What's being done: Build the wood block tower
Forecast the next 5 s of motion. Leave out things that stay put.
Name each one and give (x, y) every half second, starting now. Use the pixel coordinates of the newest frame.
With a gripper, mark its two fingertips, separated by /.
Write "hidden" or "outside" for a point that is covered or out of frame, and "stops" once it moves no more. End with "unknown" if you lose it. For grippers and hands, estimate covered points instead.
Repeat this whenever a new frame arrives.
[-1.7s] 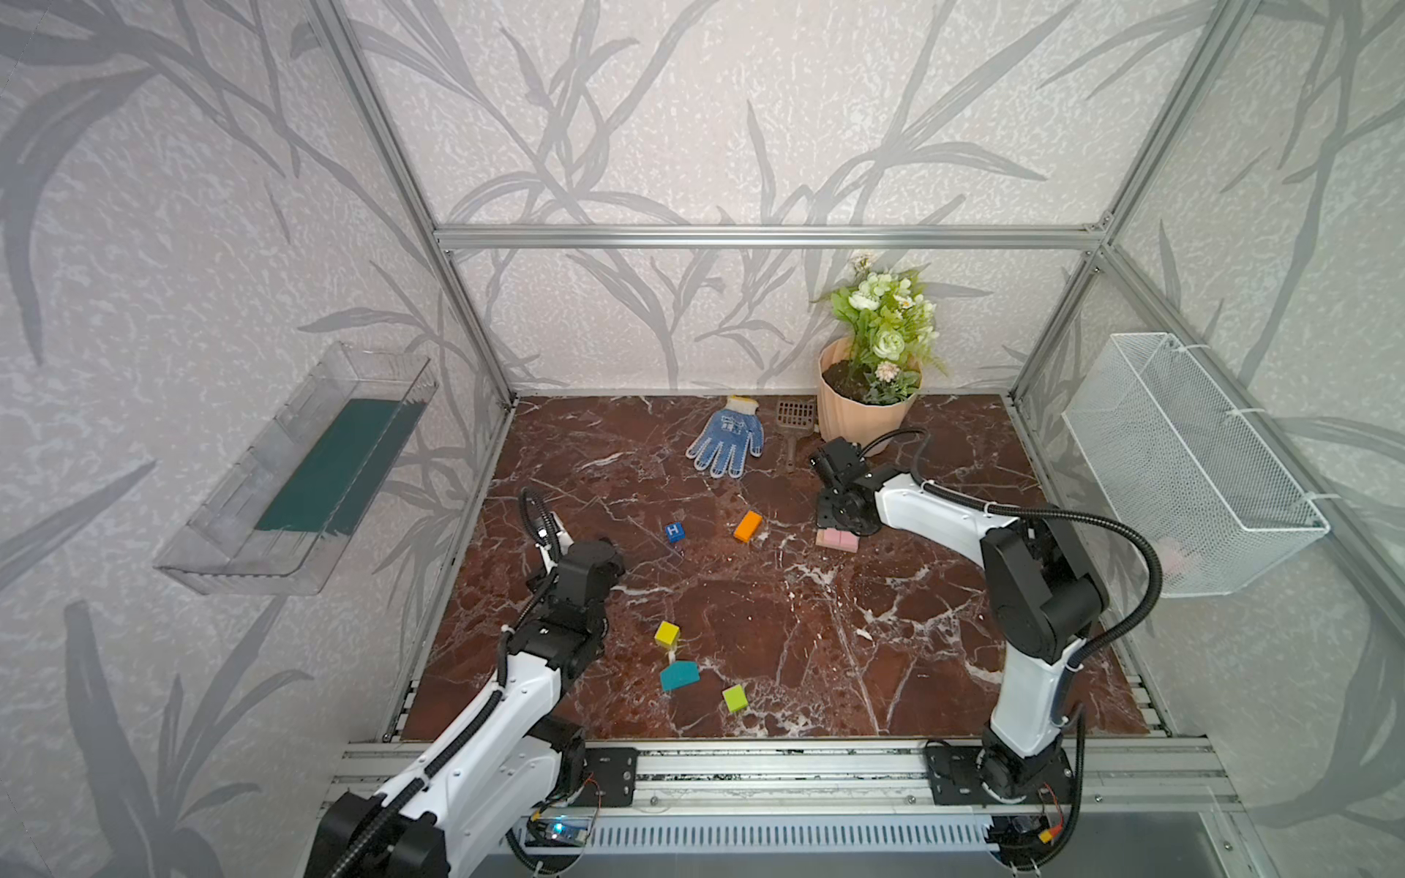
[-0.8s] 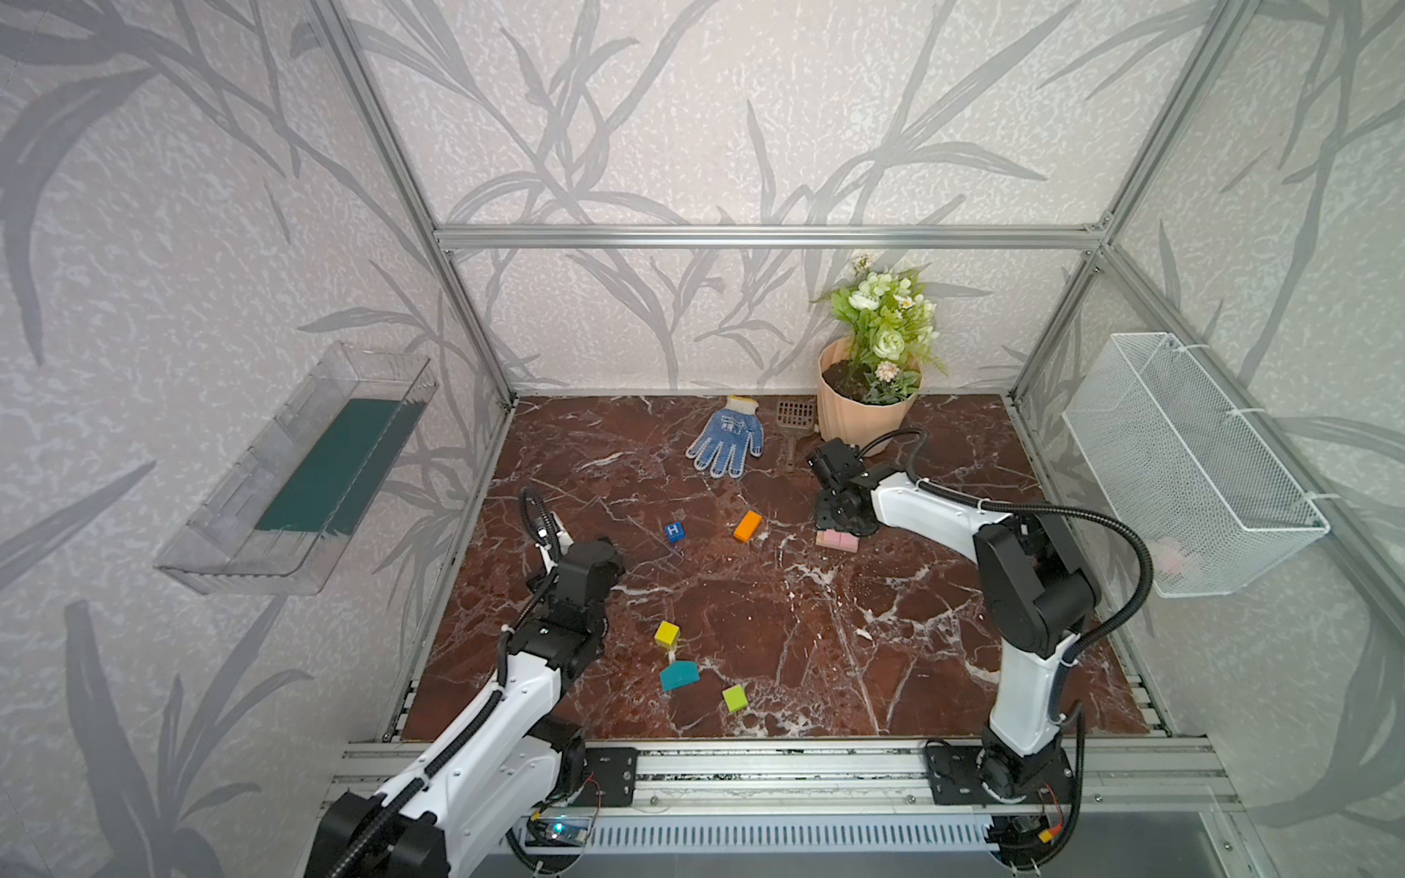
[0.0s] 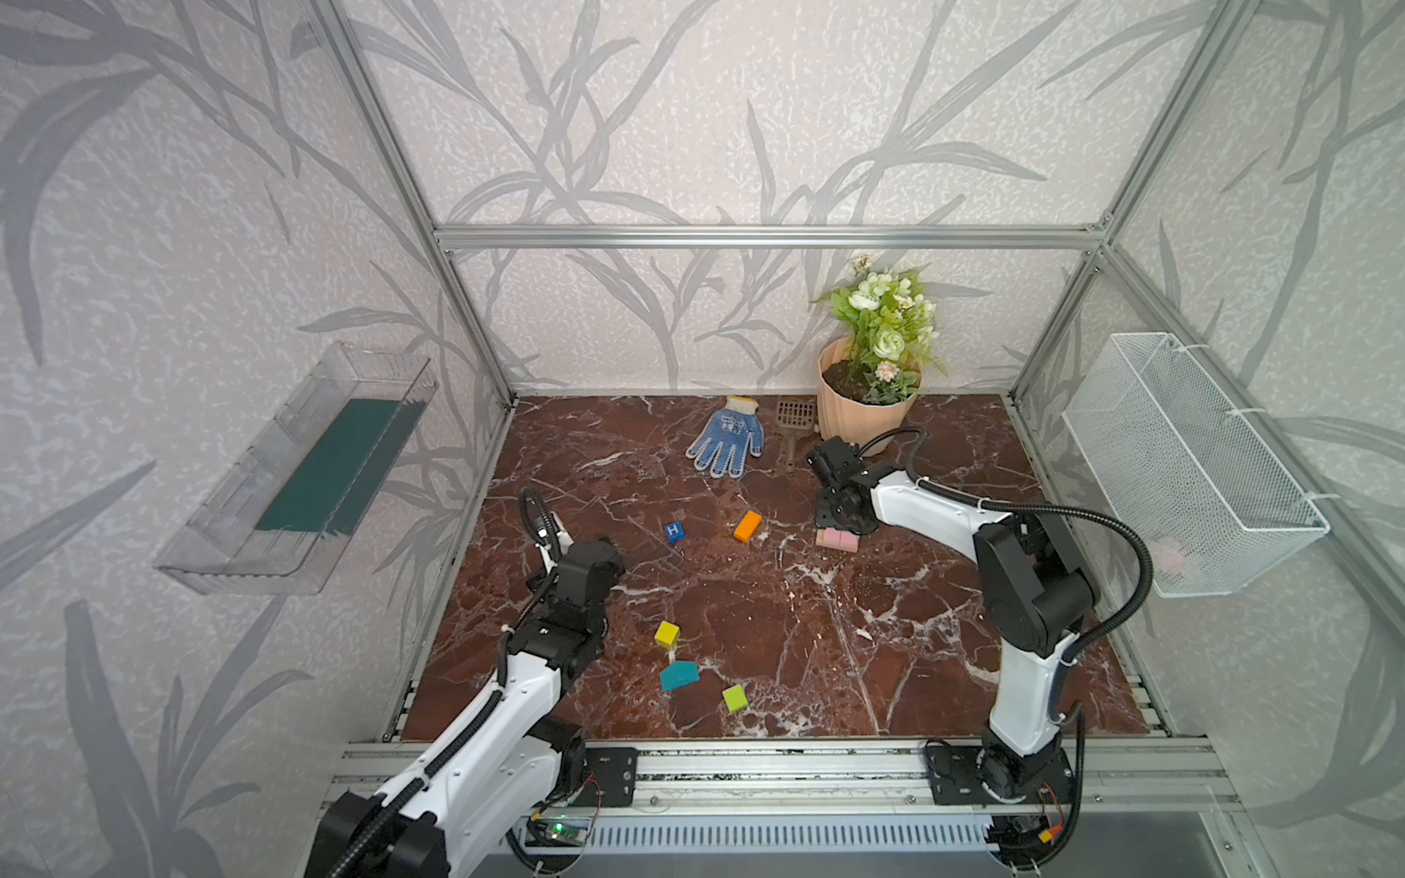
robot's right gripper: (826, 514)/(856, 518) (827, 517)/(857, 520) (824, 516)/(859, 520) (822, 509)/(868, 514) (826, 496)/(879, 501) (837, 507)/(886, 503) (754, 502)/(795, 487) (728, 535)/(760, 517) stops

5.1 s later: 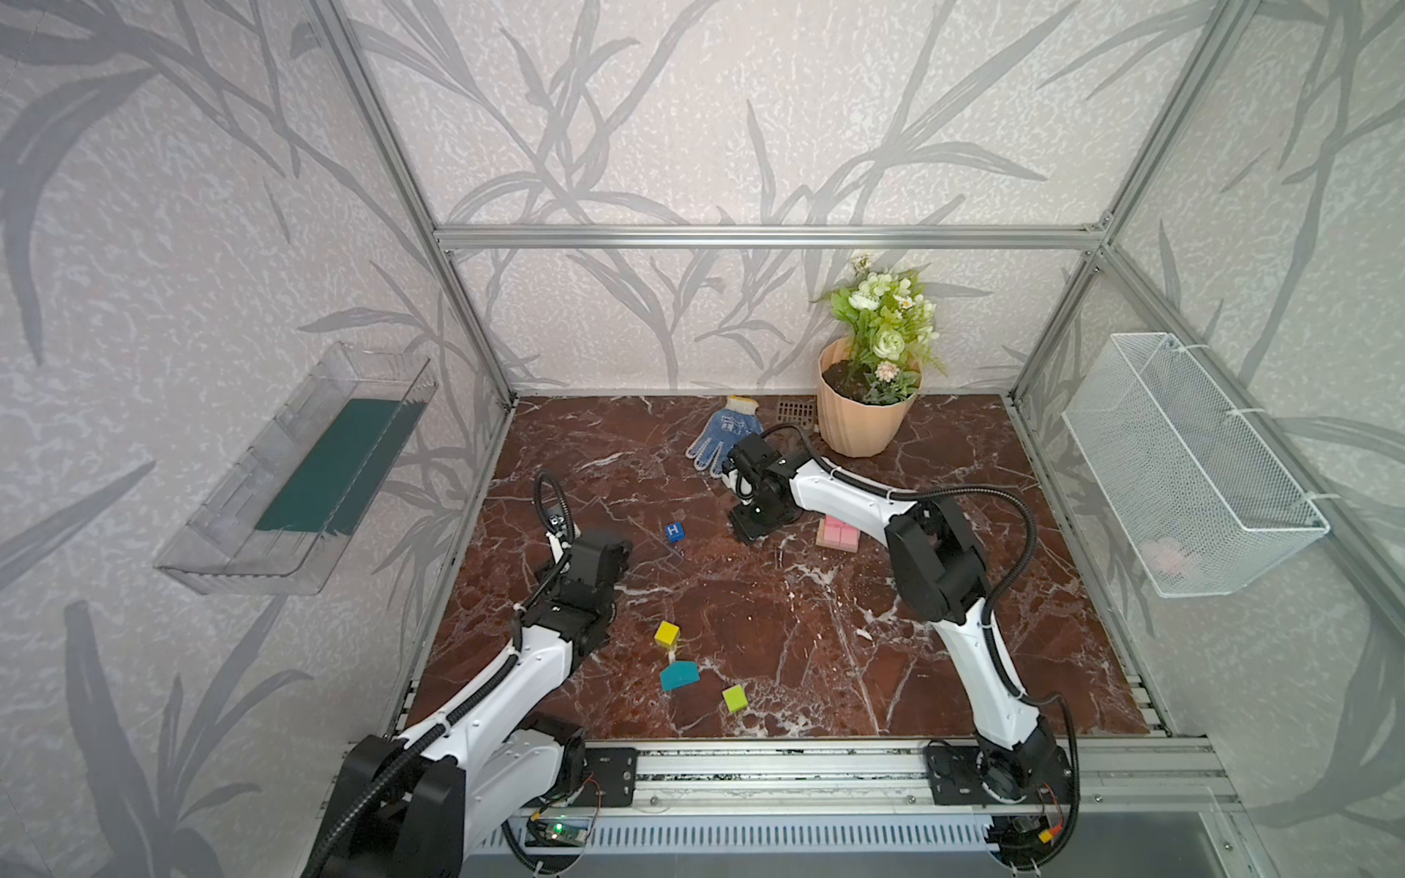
robot's right gripper: (738, 537)/(760, 524) (757, 549)/(785, 540) (806, 526)/(838, 526) (831, 521)/(863, 527) stops

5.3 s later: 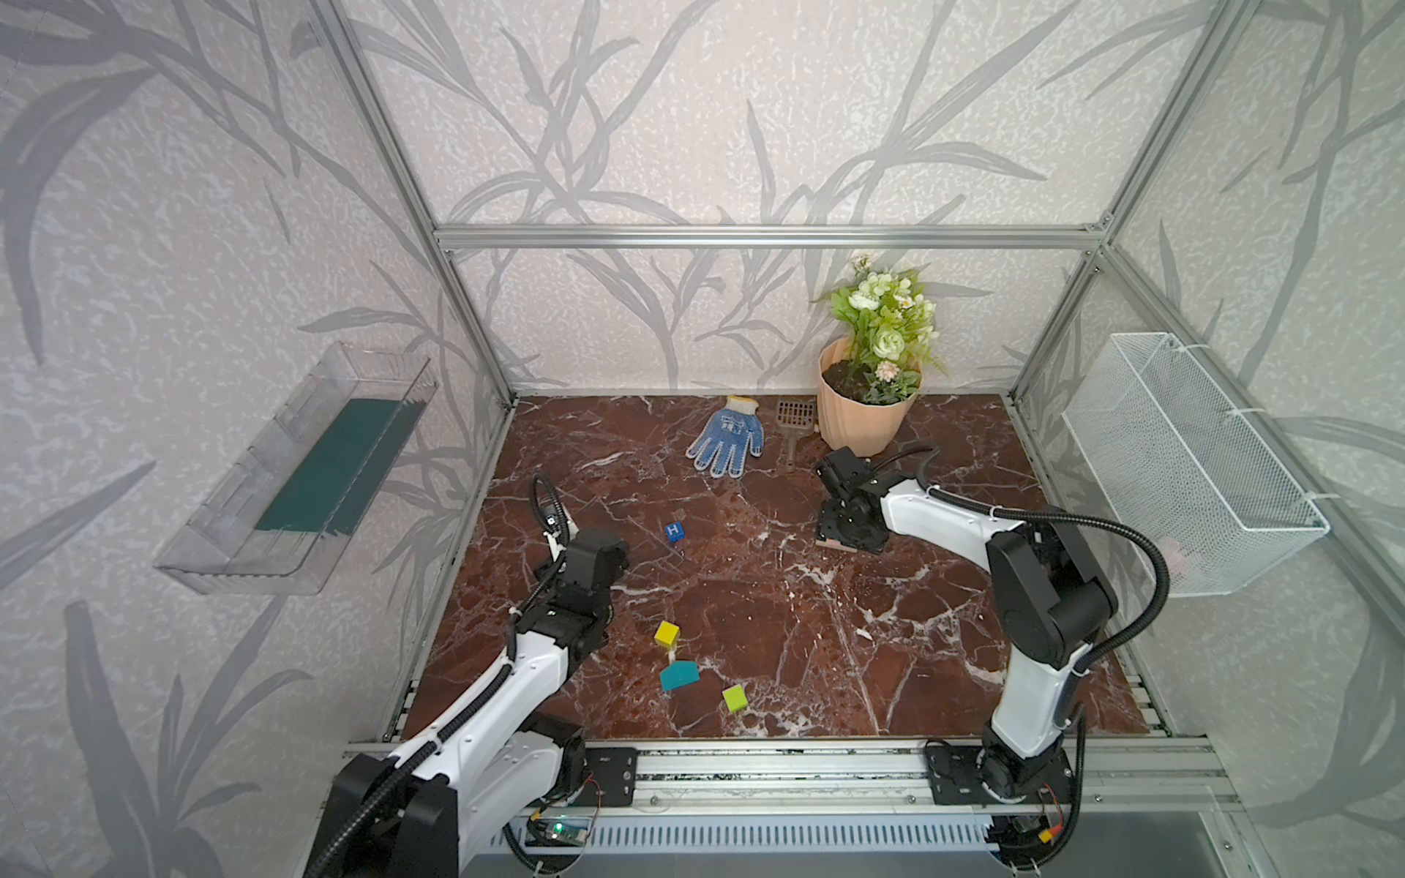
robot's left gripper: (558, 556)/(602, 534) (558, 555)/(602, 534) (640, 541)/(679, 536) (747, 547)/(781, 554) (803, 554)/(833, 564) (805, 558)/(835, 568) (787, 544)/(819, 554) (649, 512)/(700, 511) (550, 567)/(606, 546) stops
robot's right gripper: (826, 530)/(861, 540) (820, 527)/(858, 537) (837, 509)/(875, 520) (856, 487)/(883, 495) (849, 500)/(871, 503) (850, 502)/(870, 505) (863, 497)/(889, 501) (864, 514)/(901, 518) (799, 608)/(832, 598) (749, 684)/(779, 666) (717, 700)/(744, 682)

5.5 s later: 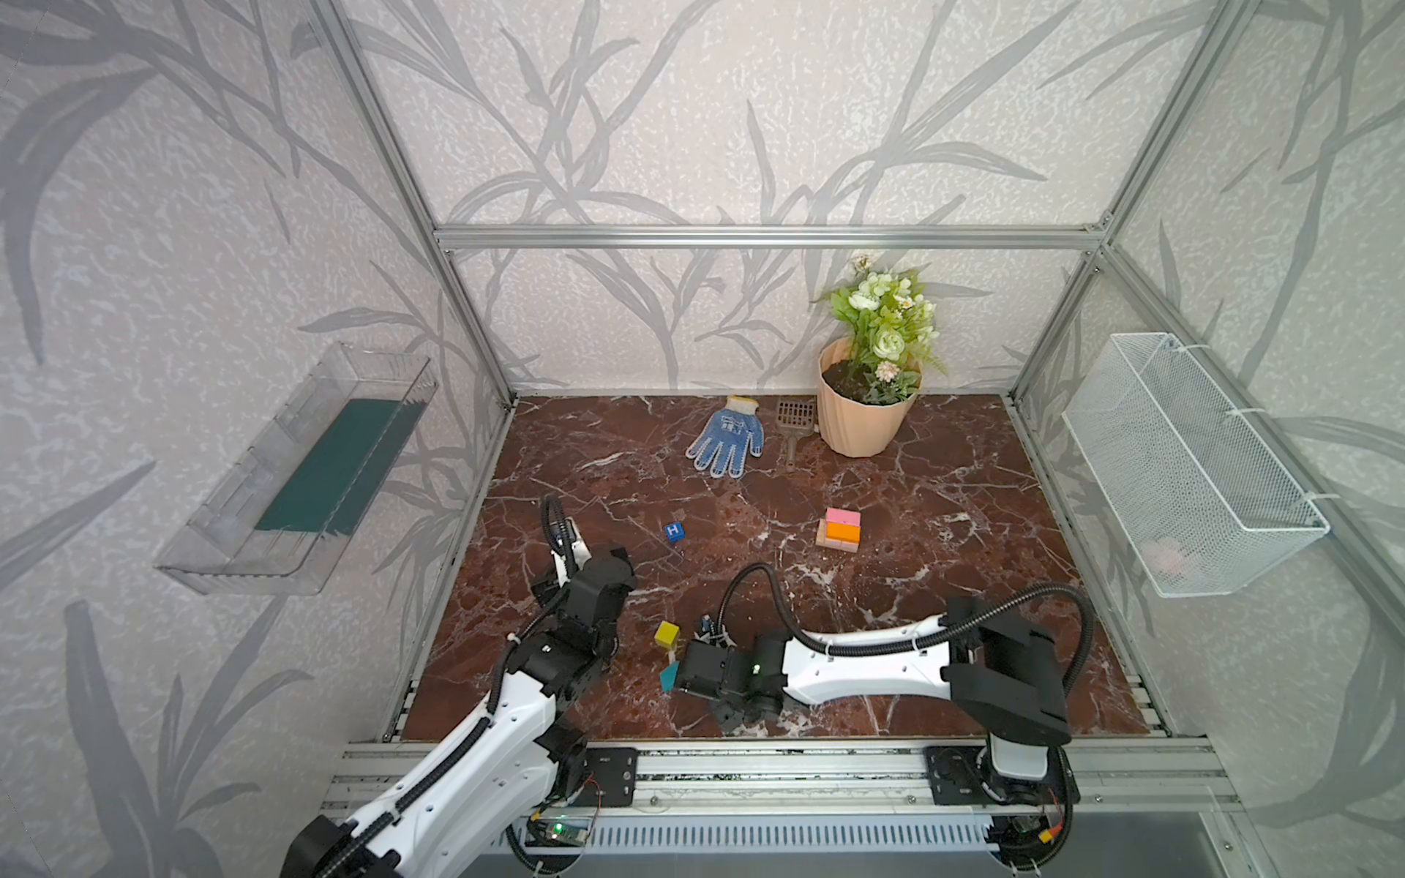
robot's left gripper: (556, 564)/(610, 544) (556, 564)/(610, 544) (564, 561)/(618, 543) (569, 559)/(622, 543) (590, 552)/(642, 543) stops
robot's right gripper: (720, 703)/(740, 690) (733, 693)/(748, 684) (800, 582)/(816, 581) (851, 530)/(867, 534) (843, 506)/(857, 511) stops

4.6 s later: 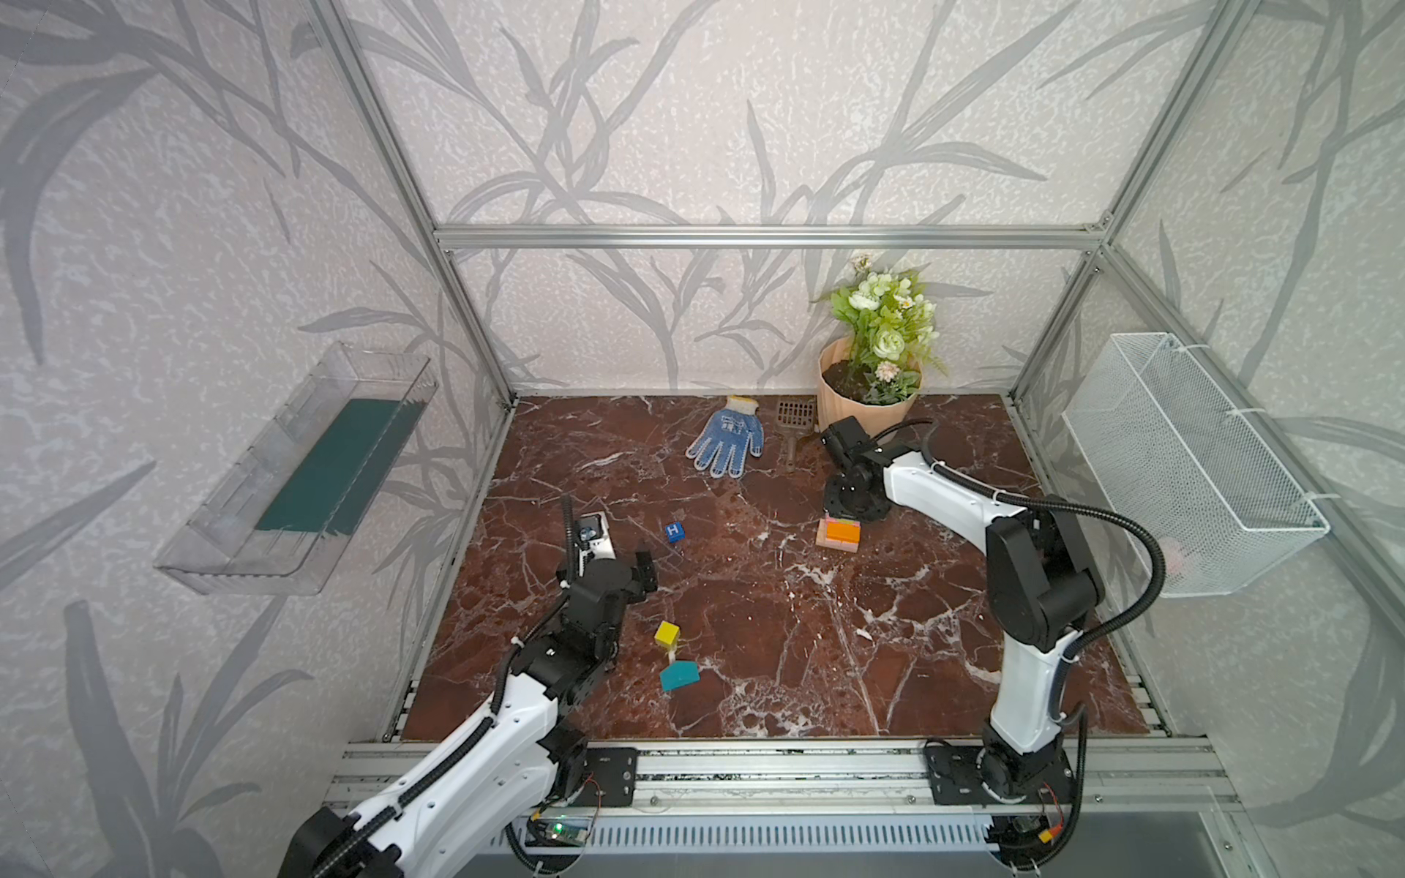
robot's left gripper: (591, 551)/(643, 543) (591, 551)/(643, 543) (591, 551)/(643, 543) (591, 551)/(643, 543) (591, 551)/(643, 543) (591, 551)/(643, 543) (591, 551)/(643, 543) (590, 551)/(643, 543) (552, 563)/(609, 540) (538, 571)/(592, 543) (541, 572)/(595, 544)
robot's right gripper: (838, 508)/(852, 511) (837, 509)/(851, 511) (836, 507)/(850, 509) (835, 506)/(852, 509) (834, 506)/(852, 509) (834, 507)/(851, 510) (835, 505)/(855, 509) (834, 502)/(857, 506) (732, 493)/(758, 489) (668, 526)/(692, 517) (666, 537)/(692, 526)

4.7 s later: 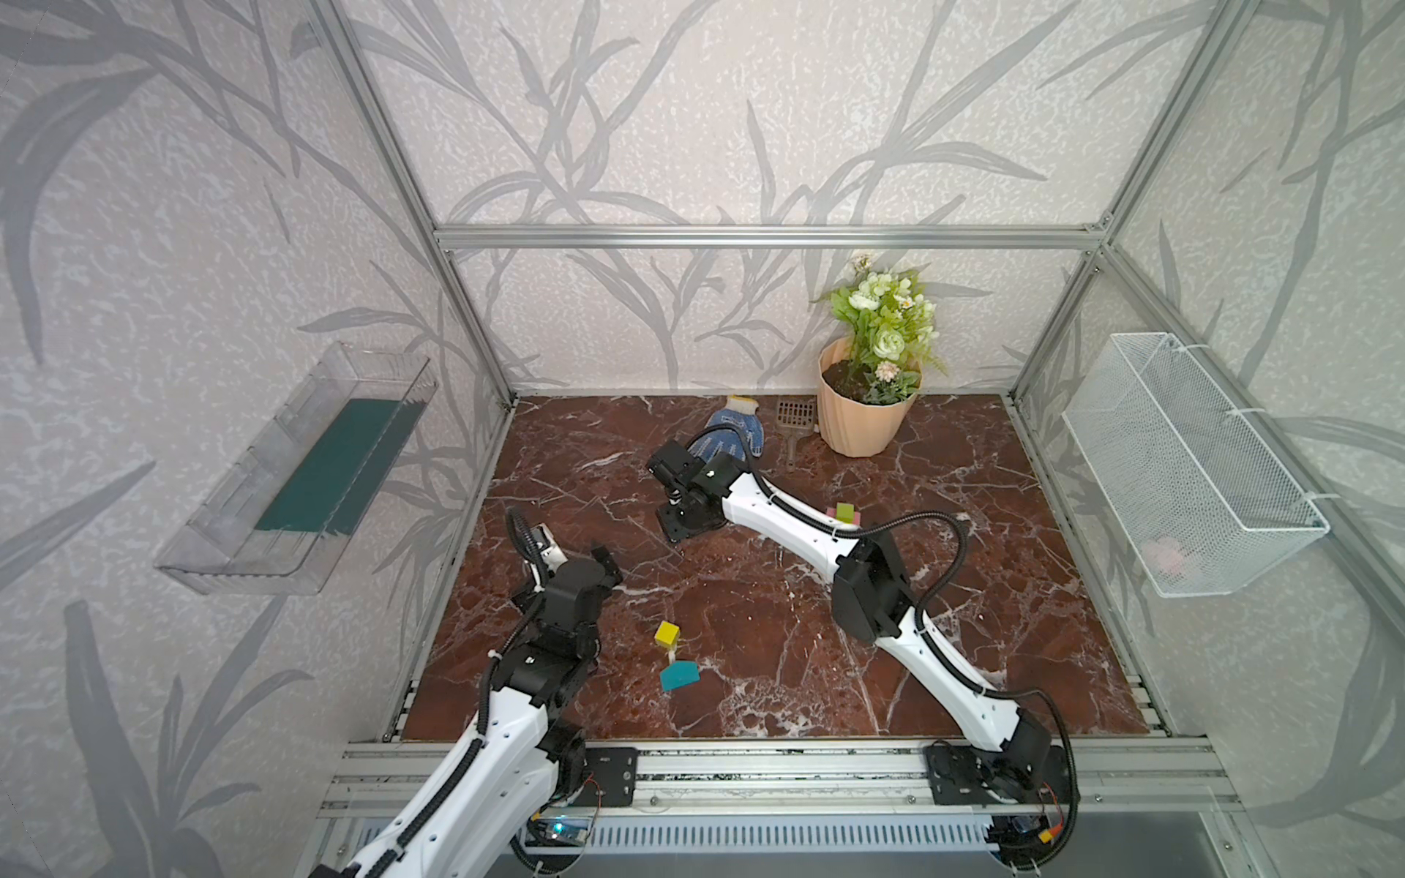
robot's right gripper: (666, 532)/(691, 521) (664, 538)/(690, 527) (660, 531)/(684, 521) (663, 530)/(679, 523) (668, 532)/(681, 527) (703, 536)/(718, 531) (802, 522)/(818, 522) (836, 523)/(851, 527) stops

